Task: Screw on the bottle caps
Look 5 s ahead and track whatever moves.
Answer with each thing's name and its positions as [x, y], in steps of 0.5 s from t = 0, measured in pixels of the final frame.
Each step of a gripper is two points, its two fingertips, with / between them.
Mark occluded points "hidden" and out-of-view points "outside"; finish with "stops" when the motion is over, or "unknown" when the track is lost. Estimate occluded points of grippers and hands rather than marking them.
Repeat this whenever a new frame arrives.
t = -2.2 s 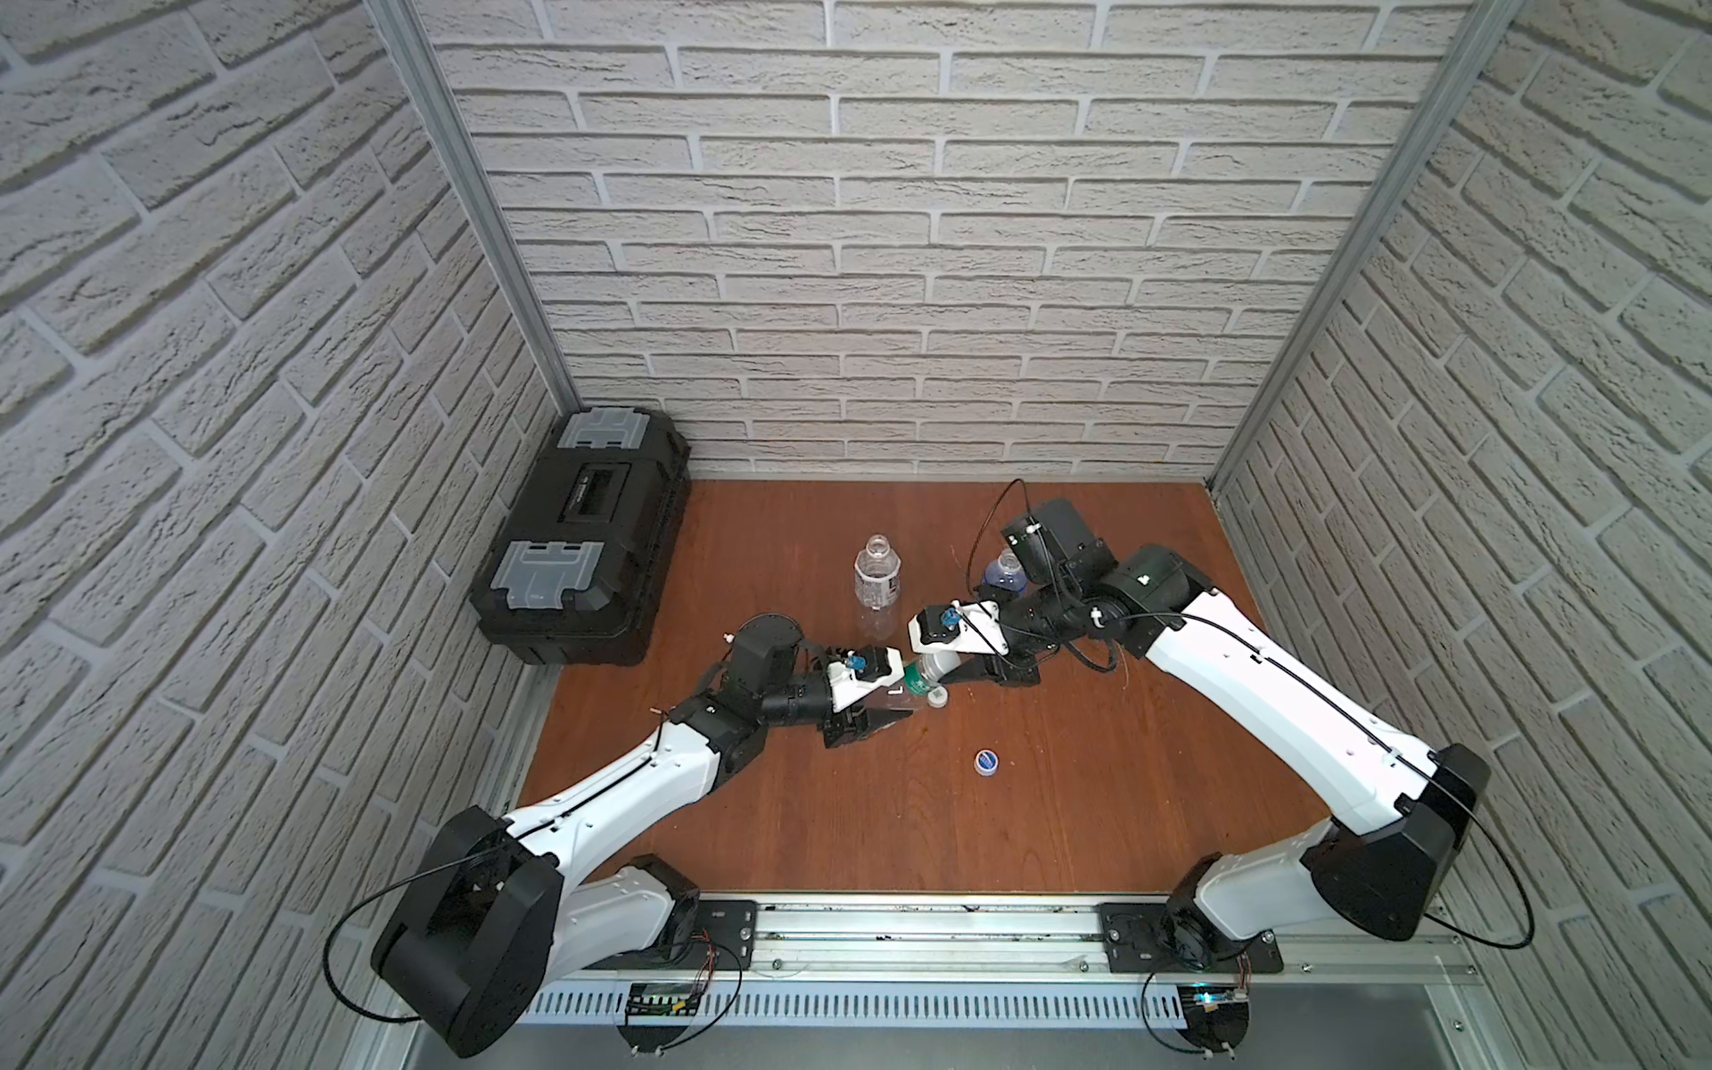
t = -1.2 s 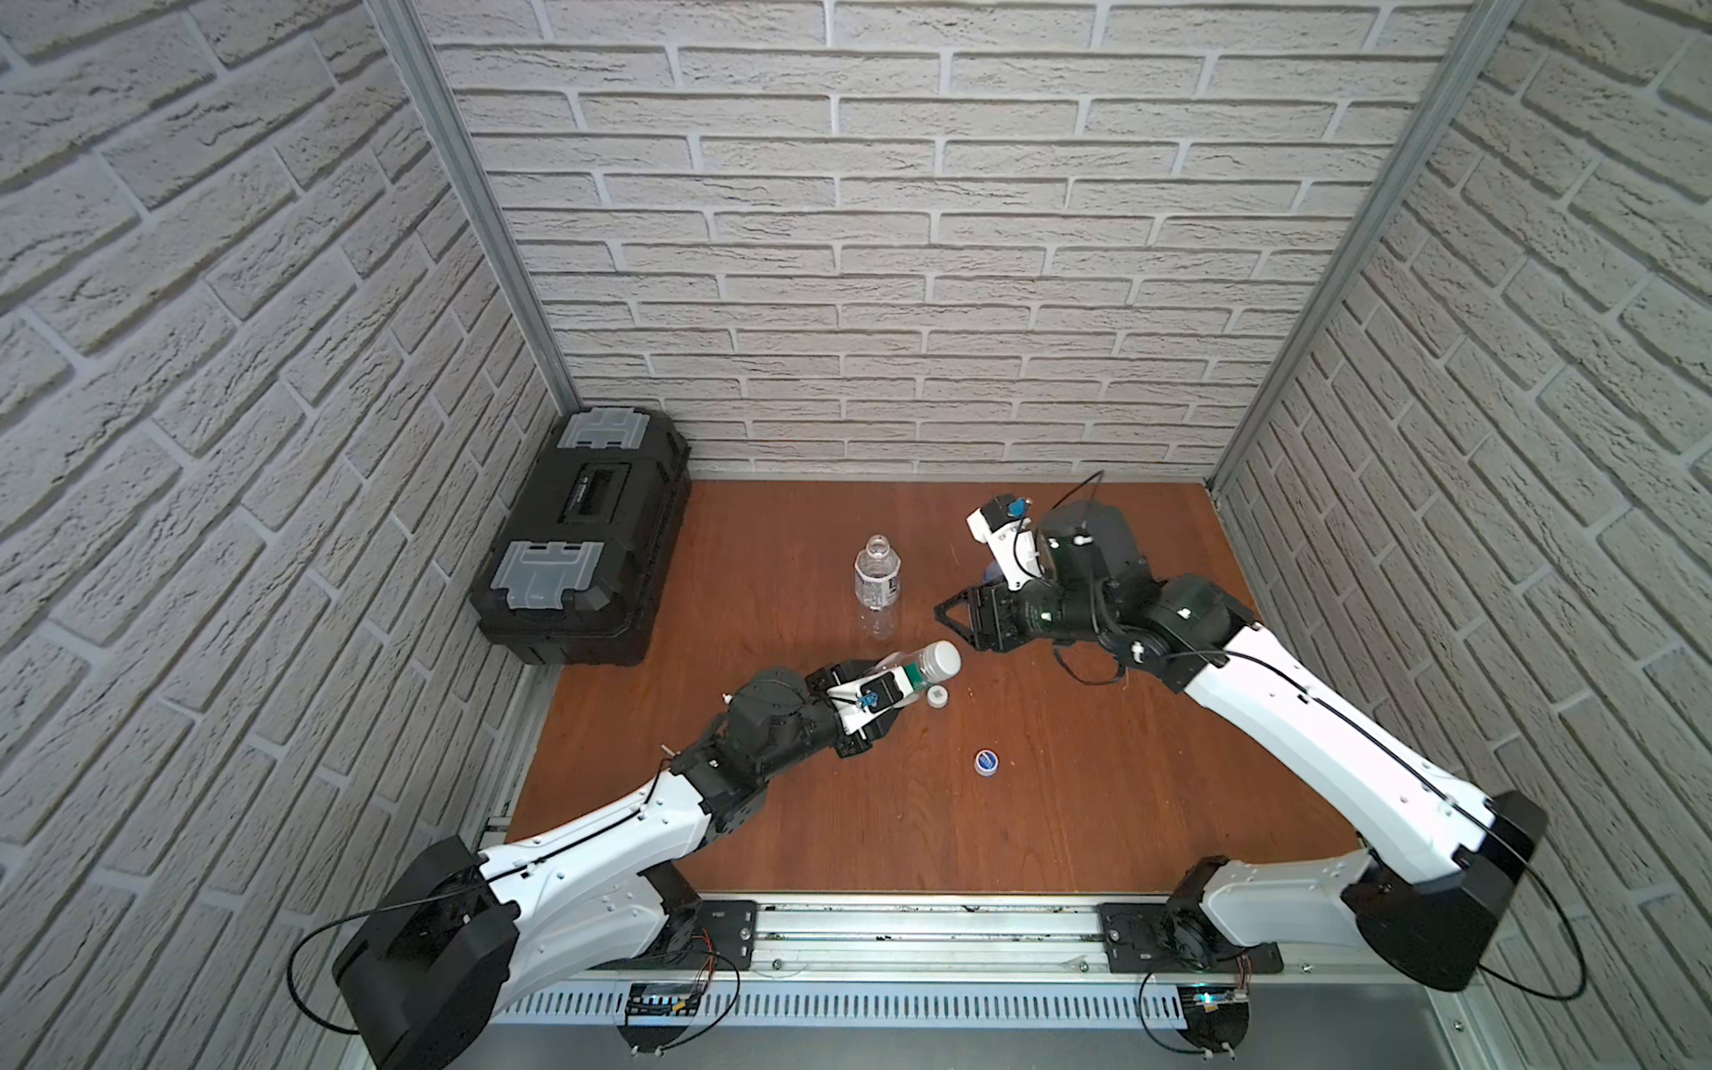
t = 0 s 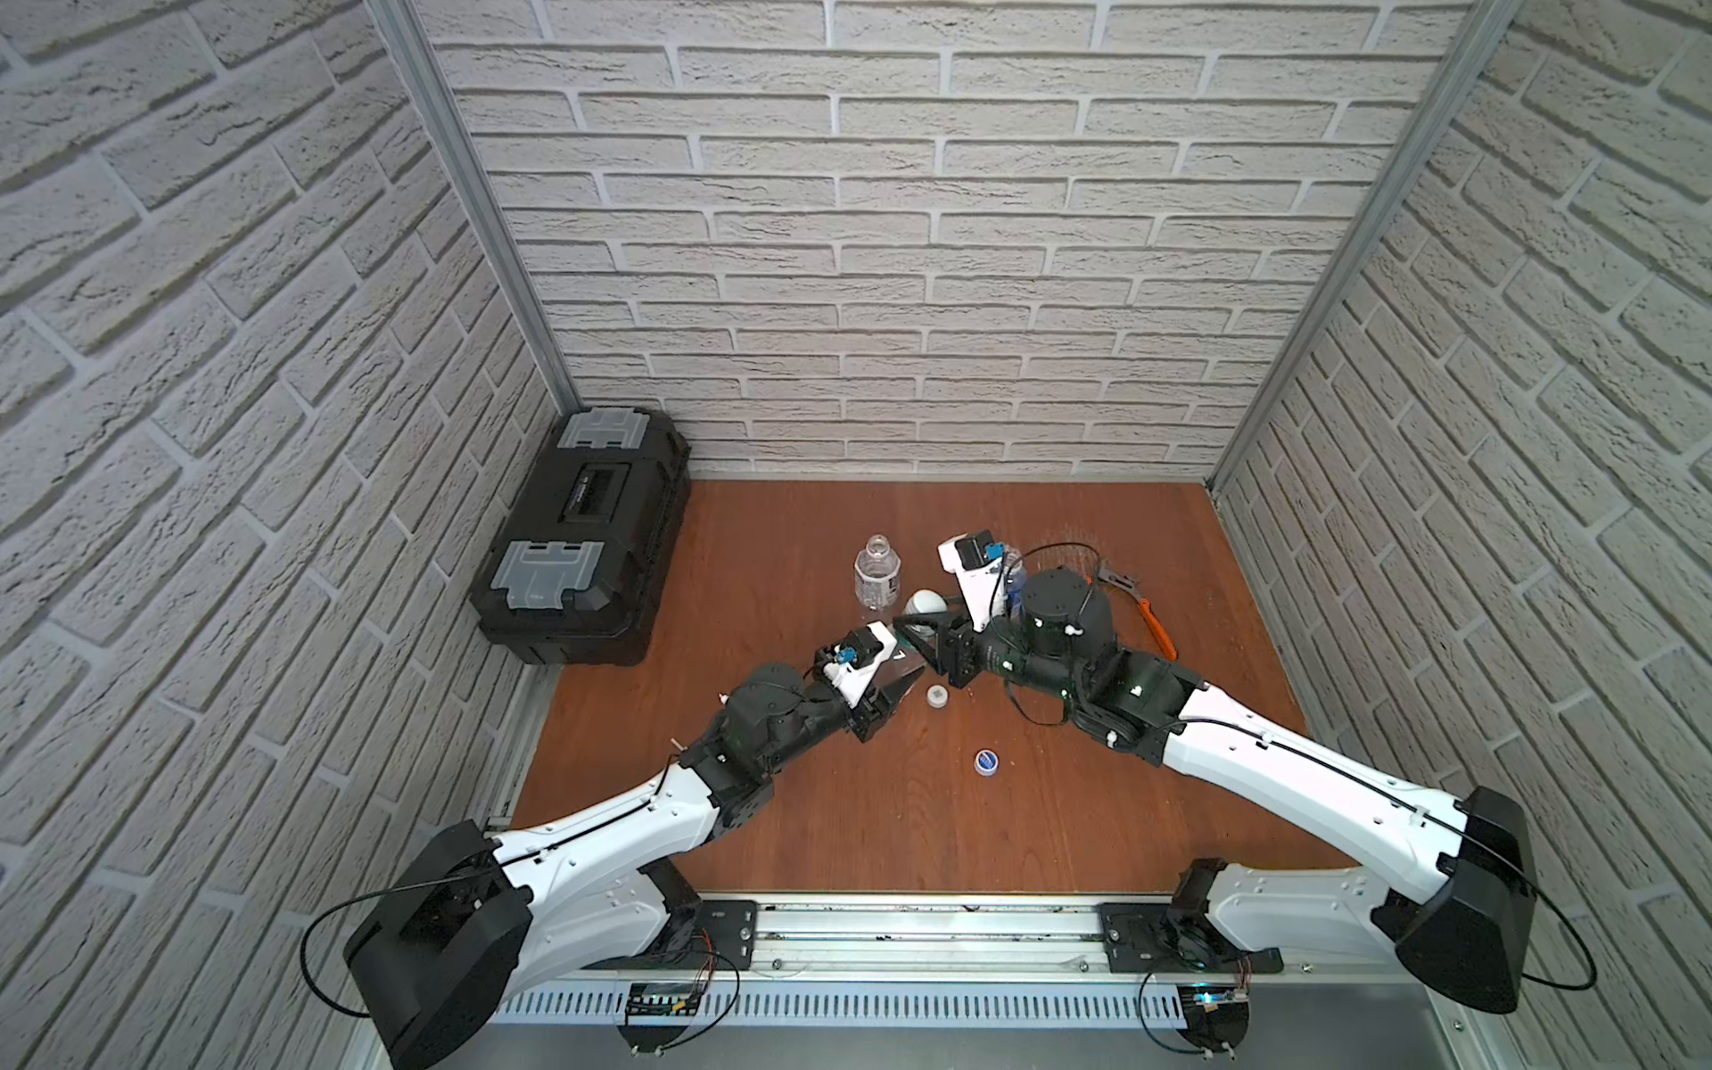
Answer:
green-label bottle with white cap: [899, 647] [966, 658] [1054, 622] [1066, 599] [1057, 583] [1057, 583] [1057, 583] [1057, 583] [1057, 583] [1057, 583] hidden
clear white-label bottle: [877, 586] [877, 586] [877, 586] [877, 586] [877, 586] [877, 586] [876, 585] [873, 584] [877, 588] [890, 602] [896, 617]
robot's left gripper: [897, 639]/[922, 670] [876, 624]/[927, 679] [805, 617]/[865, 643] [808, 626]/[867, 653] [810, 626]/[868, 654] [808, 622]/[866, 652] [779, 628]/[837, 652] [790, 617]/[845, 645] [794, 617]/[848, 646] [817, 607]/[866, 651] [865, 583]/[908, 644]
robot's right gripper: [898, 618]/[917, 606] [939, 622]/[962, 607] [1065, 575]/[1093, 571] [1047, 551]/[1073, 549] [1038, 555]/[1075, 549] [1057, 555]/[1125, 543] [904, 562]/[947, 525] [852, 564]/[880, 540] [854, 552]/[872, 538] [882, 551]/[897, 538] [904, 570]/[918, 558]

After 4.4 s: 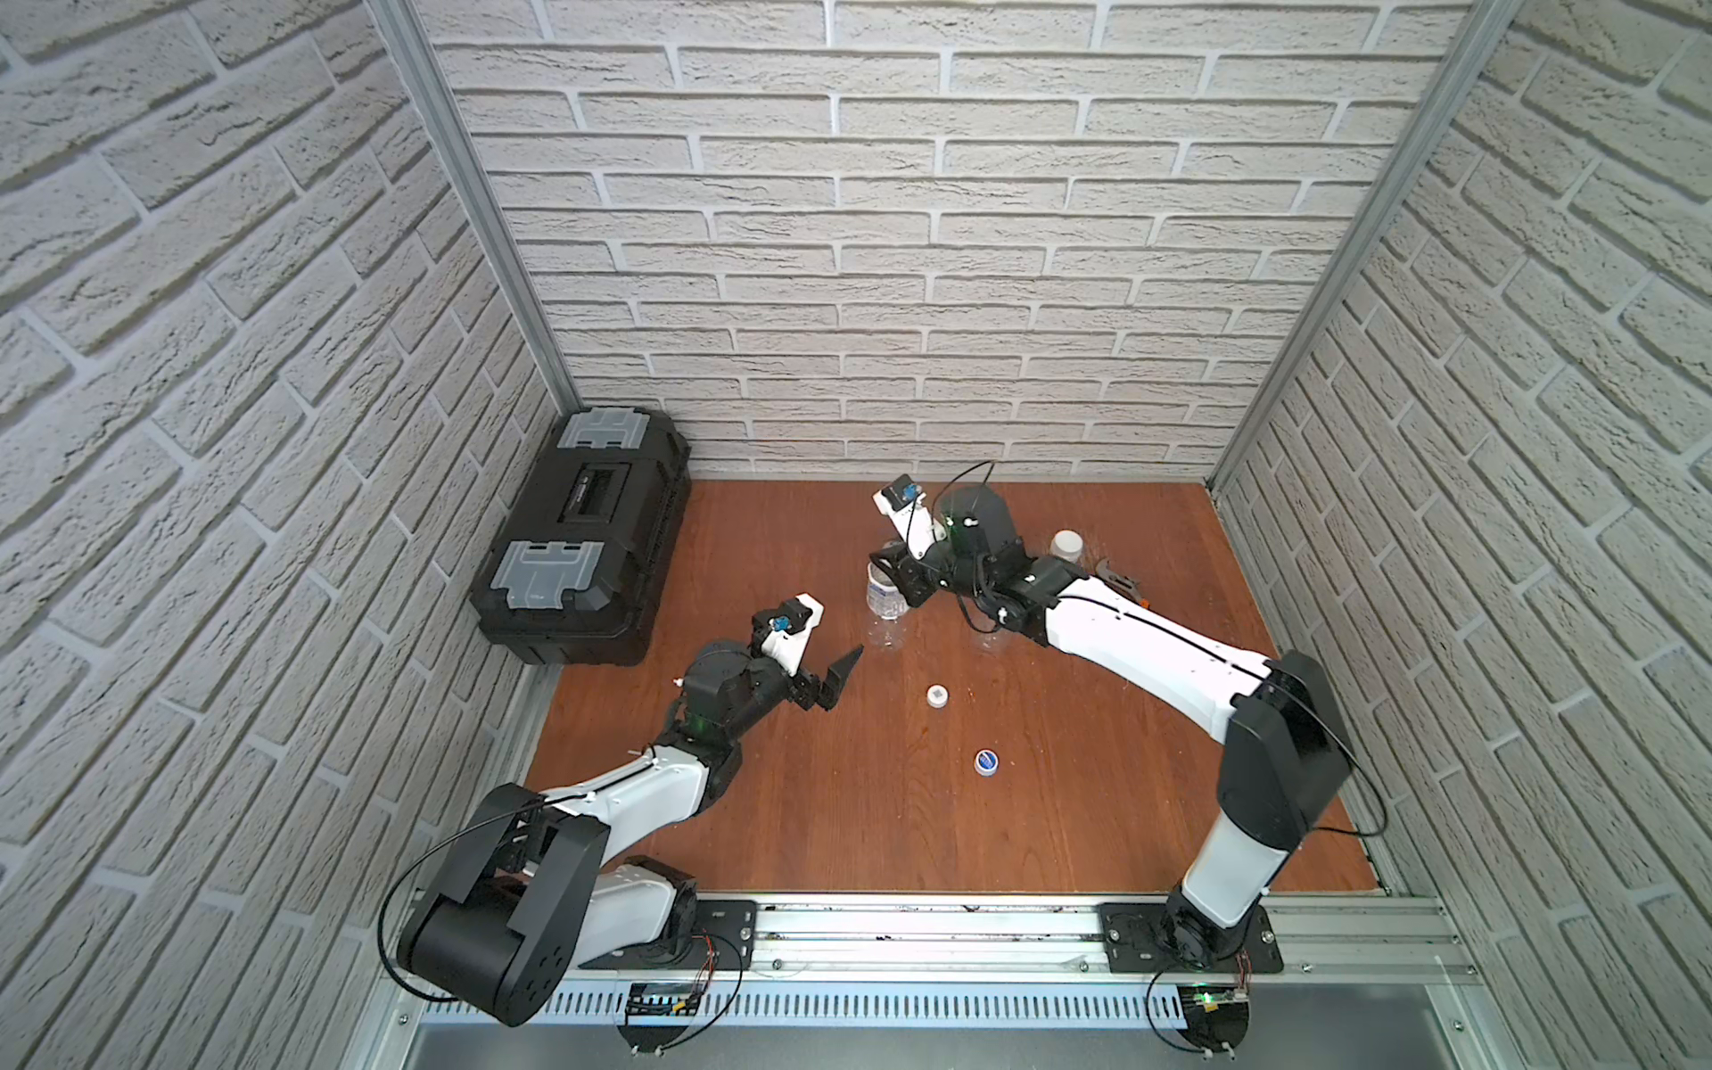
clear white-label bottle: [888, 599] [895, 614] [901, 621] [899, 623] [884, 643] [847, 659] [832, 650] stops
robot's left gripper: [810, 610]/[860, 650] [859, 588]/[902, 648] [888, 592]/[924, 649] [890, 601]/[918, 647] [875, 624]/[902, 665] [823, 646]/[857, 681] stops
robot's right gripper: [872, 556]/[887, 544] [906, 563]/[920, 550] [907, 574]/[920, 561] [907, 581]/[919, 568] [918, 609]/[950, 572] [924, 689]/[960, 658] [918, 697]/[950, 674] [928, 703]/[951, 687] stops

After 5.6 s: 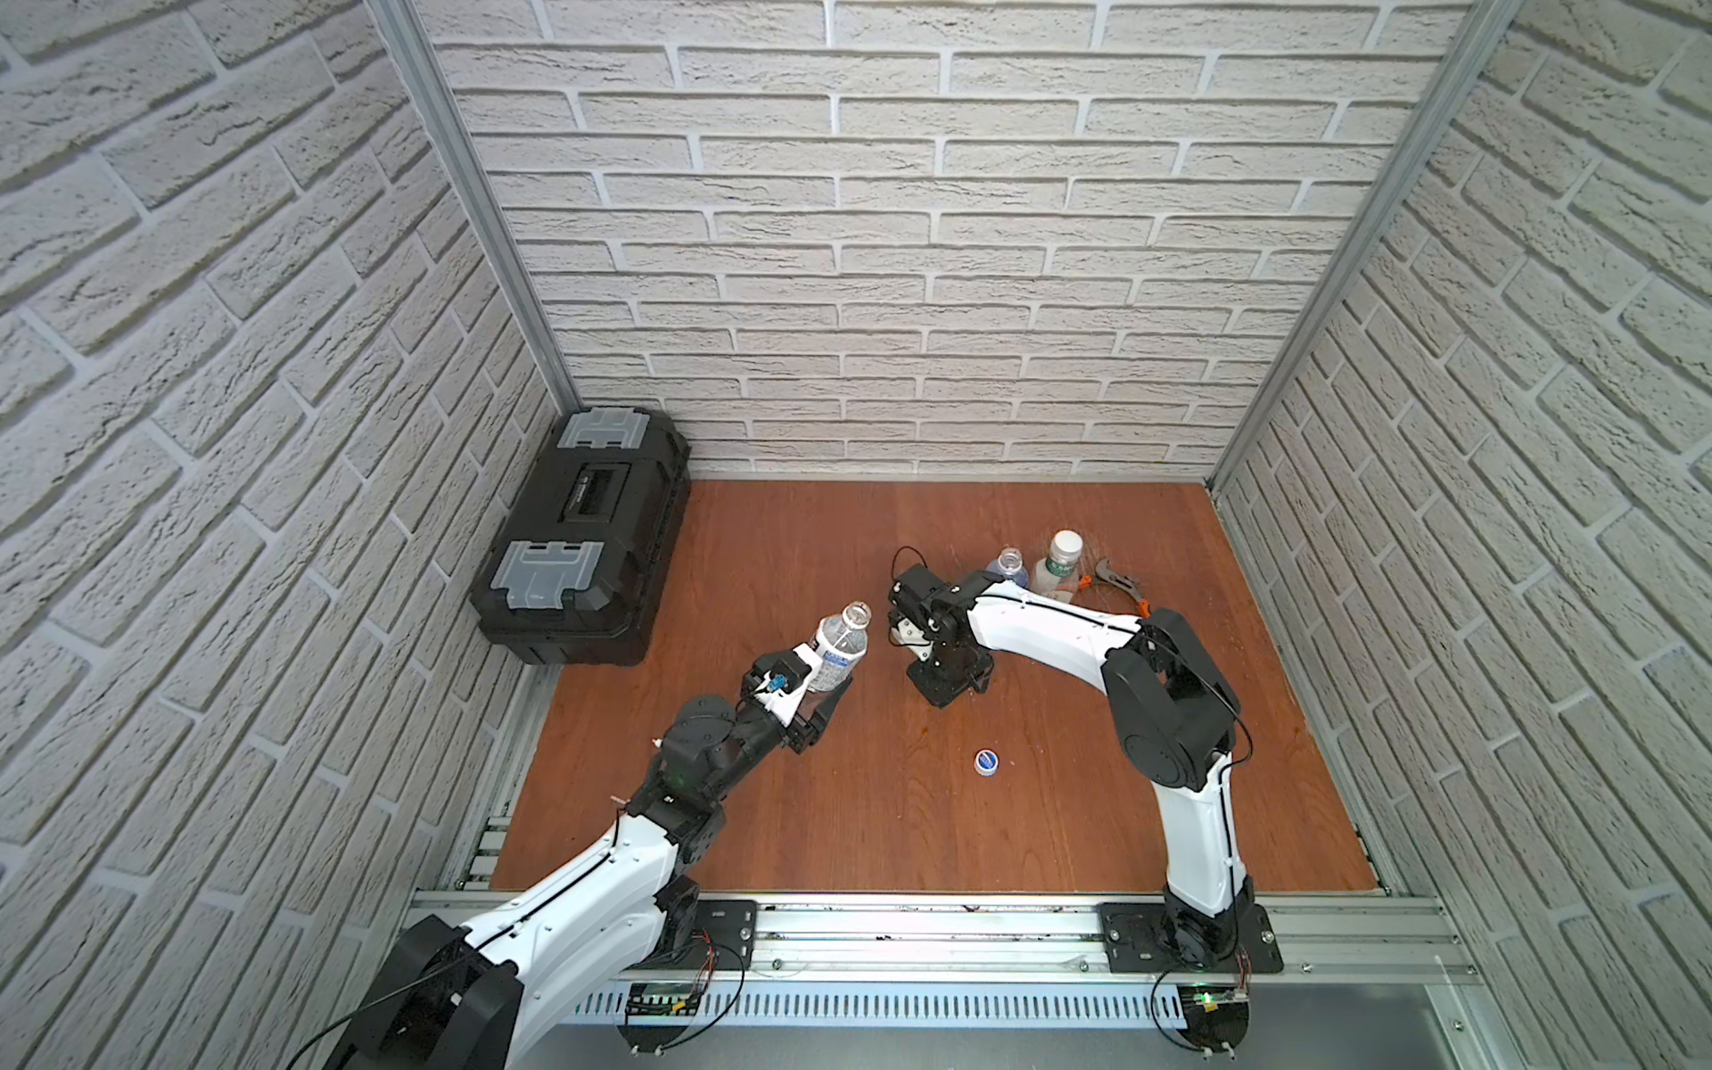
clear white-label bottle: [835, 650] [835, 650] [841, 652] [858, 657] [873, 661] [883, 670] [885, 678] [884, 674] [881, 667] stops
white bottle cap: hidden hidden hidden [950, 626] [940, 621] [928, 630] [923, 638] [927, 646] [933, 653] [955, 752] [1156, 760]
robot's left gripper: [811, 645]/[847, 679] [811, 645]/[847, 679] [816, 649]/[851, 683] [842, 647]/[870, 686] [870, 648]/[891, 690] [881, 654]/[900, 698] [883, 664]/[900, 708] [884, 669]/[901, 713] [875, 662]/[895, 702] [872, 645]/[894, 684] [862, 653]/[887, 687]
robot's right gripper: [932, 701]/[949, 688] [932, 704]/[948, 691] [932, 695]/[947, 684] [953, 648]/[965, 632] [936, 635]/[944, 617] [927, 643]/[935, 624] [927, 653]/[935, 634] [928, 658]/[935, 638] [910, 647]/[920, 630] [903, 638]/[928, 608] [947, 649]/[985, 617]

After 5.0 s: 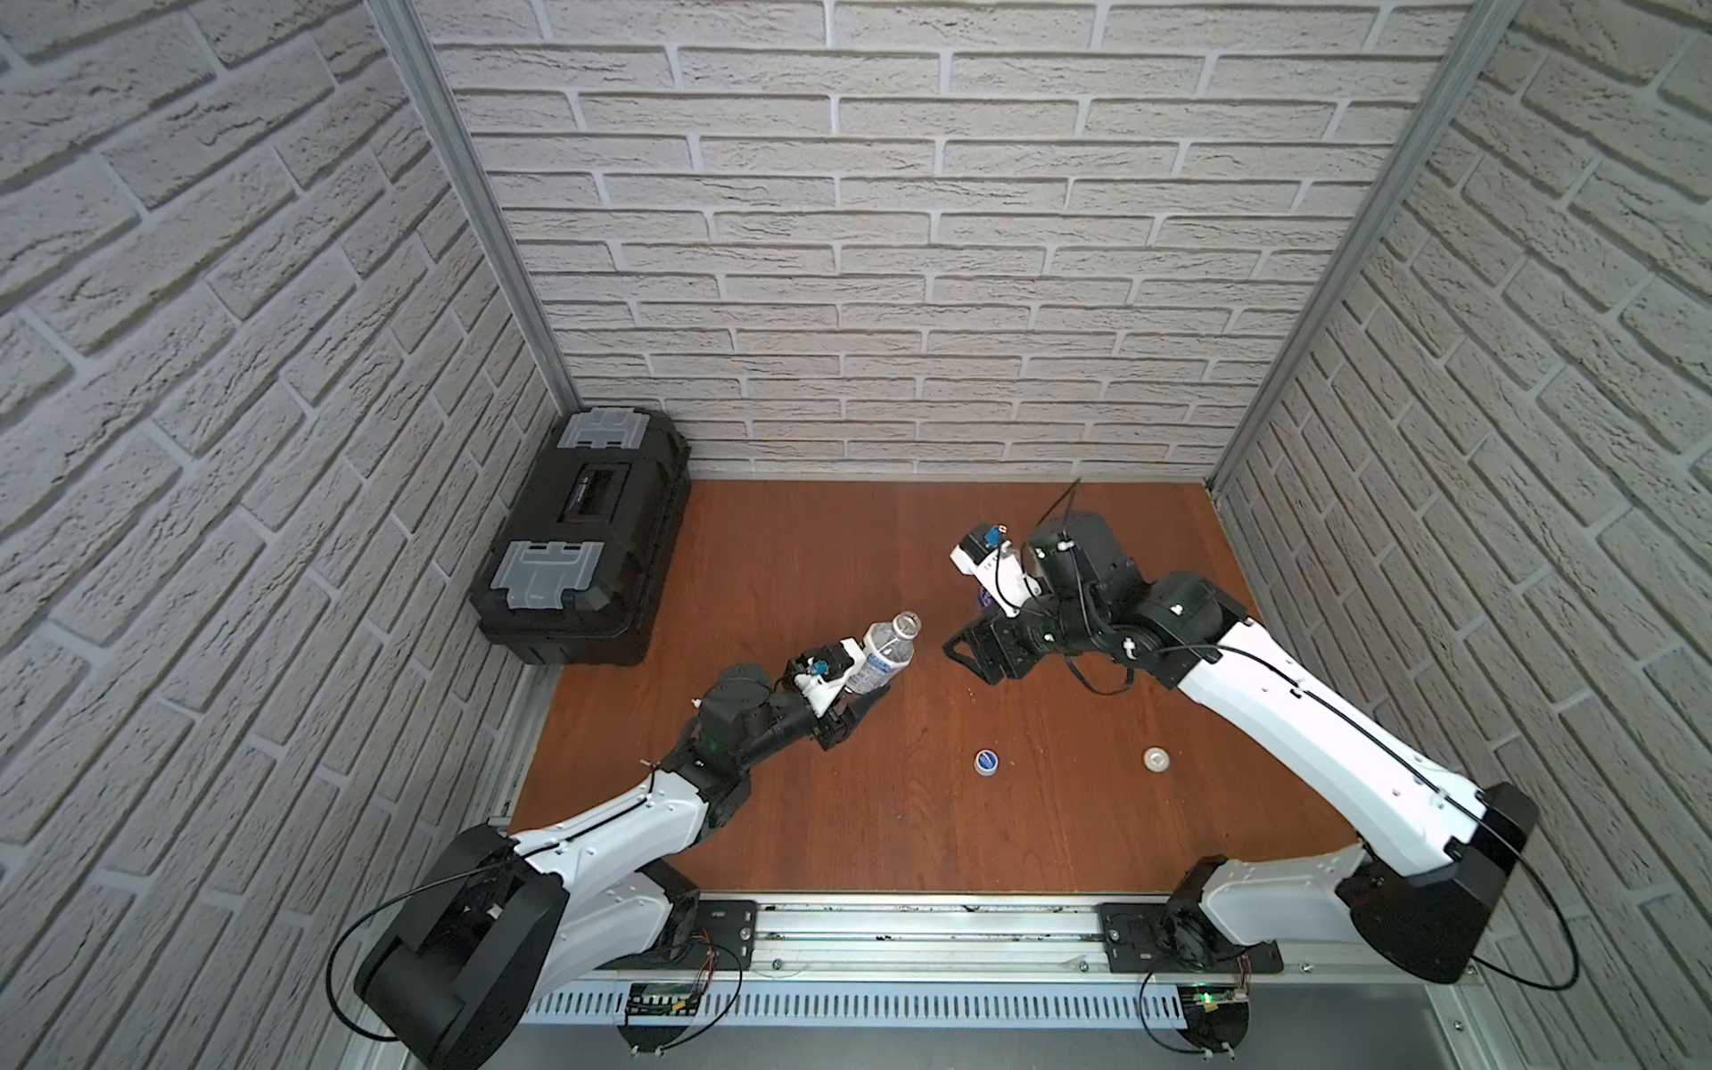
clear white-label bottle: [877, 658] [877, 650] [883, 639] [885, 629] [885, 628] [888, 629] [896, 632] [918, 639] stops
white bottle cap: [1156, 760] [1223, 757] [1230, 770] hidden [1220, 765] [1158, 725] [1118, 706] hidden hidden hidden hidden
robot's left gripper: [862, 653]/[887, 687] [863, 646]/[888, 681] [870, 642]/[894, 676] [870, 627]/[897, 658] [870, 630]/[896, 661] [872, 630]/[898, 660] [883, 636]/[907, 667] [912, 633]/[933, 668] [916, 637]/[937, 673] [912, 632]/[934, 668] [891, 624]/[932, 683]
robot's right gripper: [947, 649]/[985, 617] [1073, 681]/[1133, 676] [1129, 693]/[1202, 715] [1215, 752]/[1260, 797] [1213, 754]/[1241, 787] [1139, 703]/[1170, 726] [1092, 679]/[1133, 693] [977, 640]/[1012, 620] [925, 600]/[942, 588] stops

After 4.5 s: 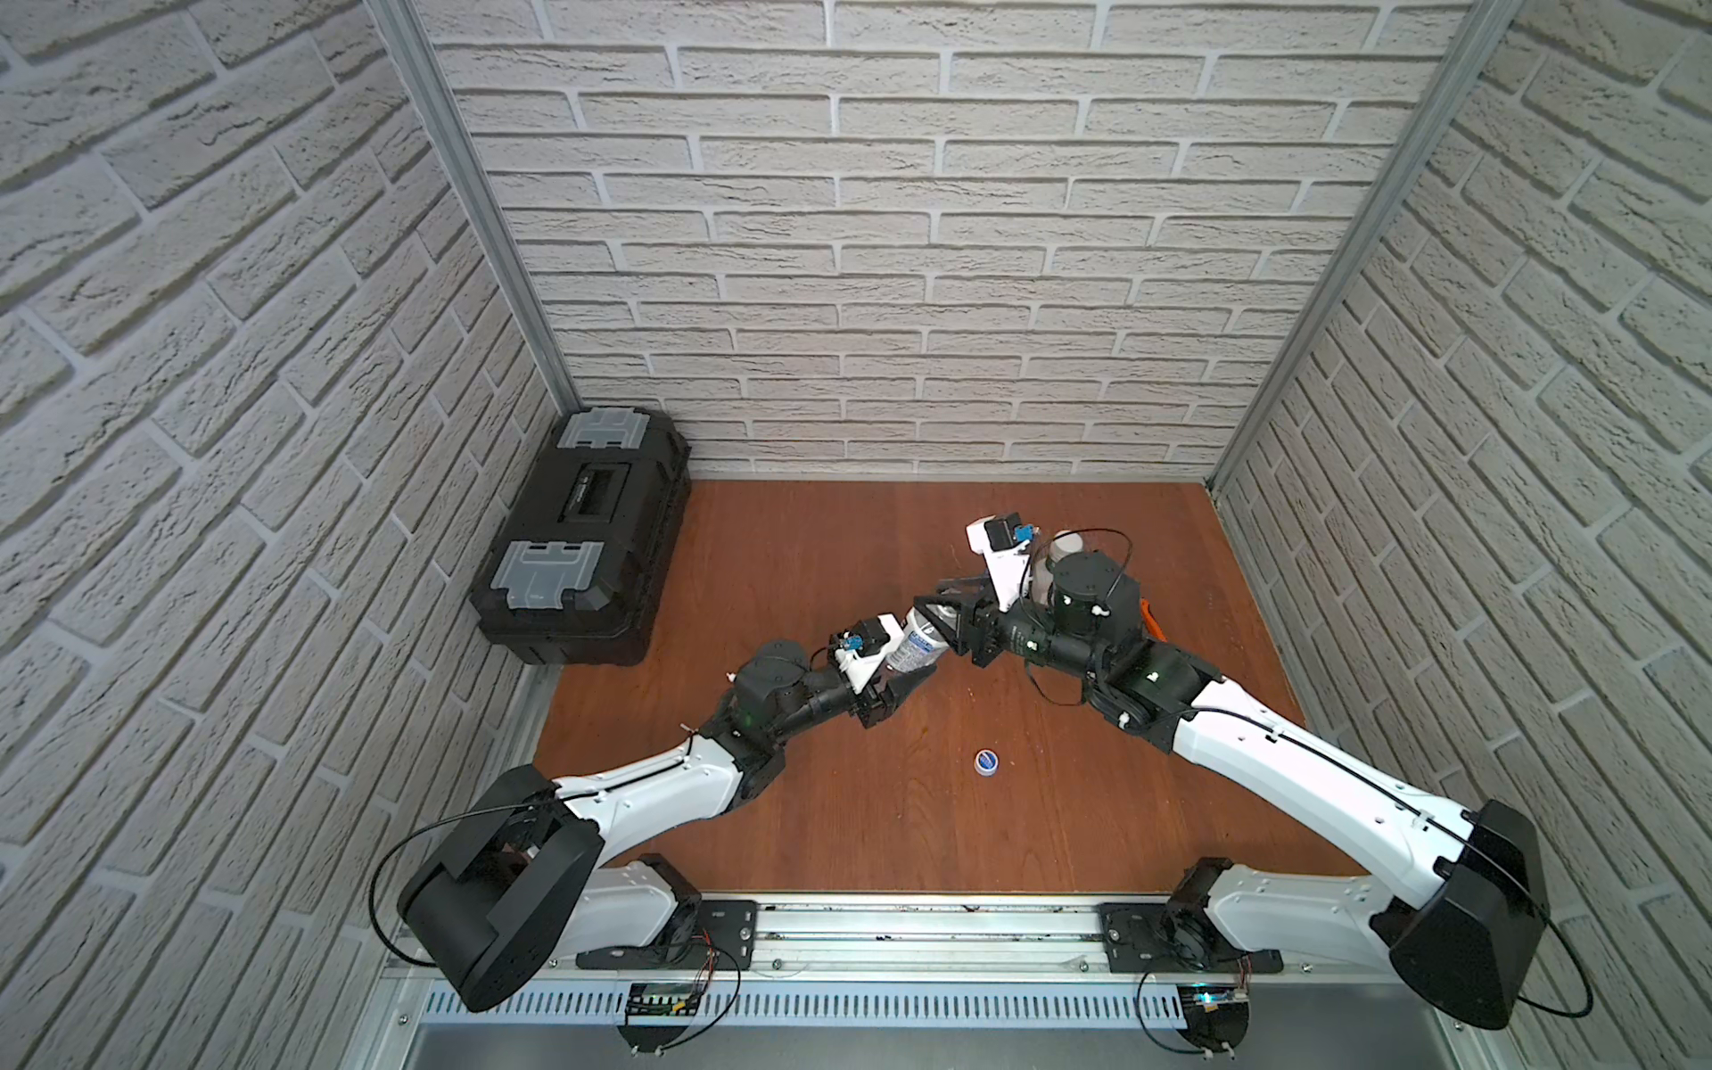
white bottle cap: hidden hidden hidden hidden hidden [1118, 705] [1117, 703] [1116, 701] [1076, 682] [1026, 659] [992, 655]
robot's left gripper: [912, 632]/[934, 668] [891, 624]/[932, 683] [787, 618]/[847, 636] [775, 620]/[837, 632] [783, 614]/[844, 629] [803, 615]/[861, 636] [809, 612]/[866, 639] [815, 613]/[870, 644] [867, 624]/[912, 691] [959, 628]/[975, 699] [984, 635]/[994, 690]
robot's right gripper: [915, 602]/[936, 588] [917, 600]/[931, 589] [901, 613]/[916, 600] [898, 626]/[924, 603] [943, 632]/[990, 595] [1128, 679]/[1162, 685] [1129, 703]/[1146, 710] [1128, 704]/[1131, 706] [1096, 650]/[1097, 651] [1021, 649]/[1021, 648] [993, 654]/[993, 654]

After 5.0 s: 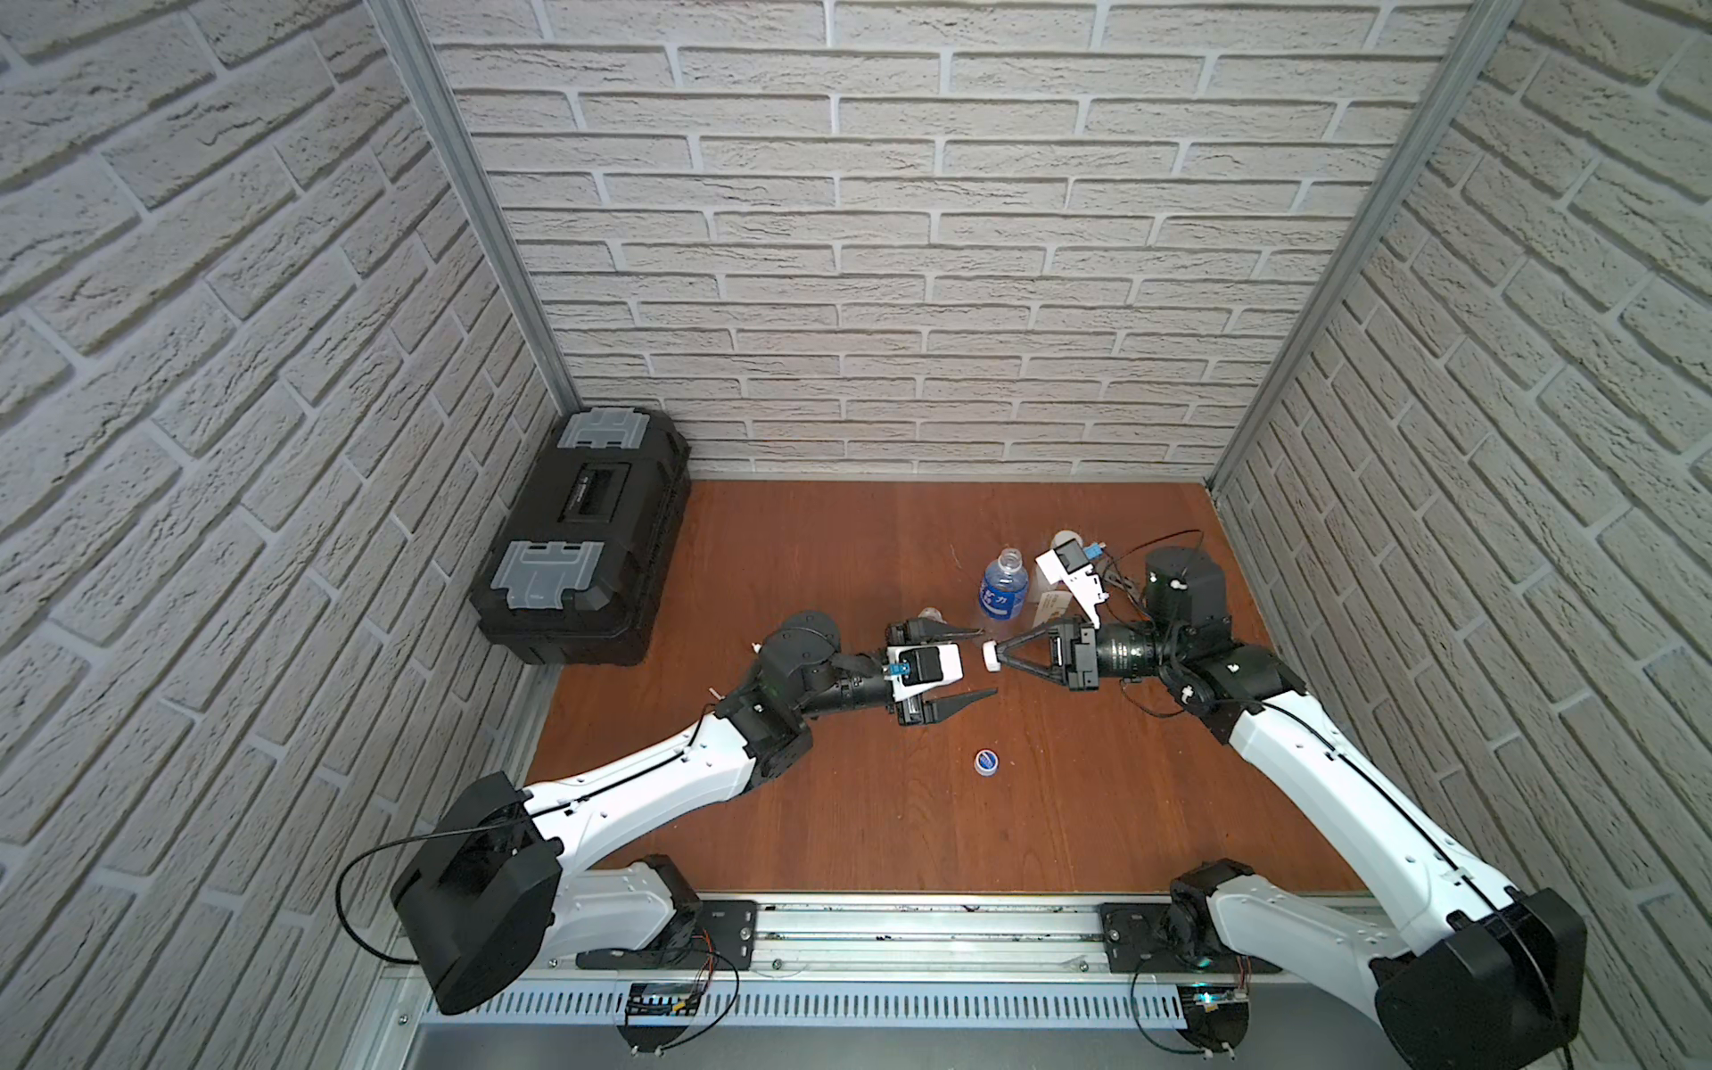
white bottle cap: [992, 655] [987, 655] [984, 655] hidden hidden hidden hidden [912, 784] stops
robot's left gripper: [984, 635]/[994, 690] [988, 639]/[996, 675] [979, 639]/[987, 668] [940, 715]/[949, 741] [909, 757]/[917, 781] [914, 772]/[922, 797] [920, 713]/[944, 769] [825, 674]/[879, 714] [841, 645]/[894, 685] [838, 636]/[890, 680] [876, 615]/[921, 674]
robot's right gripper: [993, 654]/[993, 654] [988, 657]/[988, 657] [988, 653]/[993, 648] [1037, 639]/[1075, 630] [1053, 644]/[1103, 636] [1057, 649]/[1108, 640] [1046, 669]/[1094, 651] [976, 730]/[1019, 691] [907, 638]/[947, 604] [909, 623]/[926, 610] [927, 598]/[945, 586]

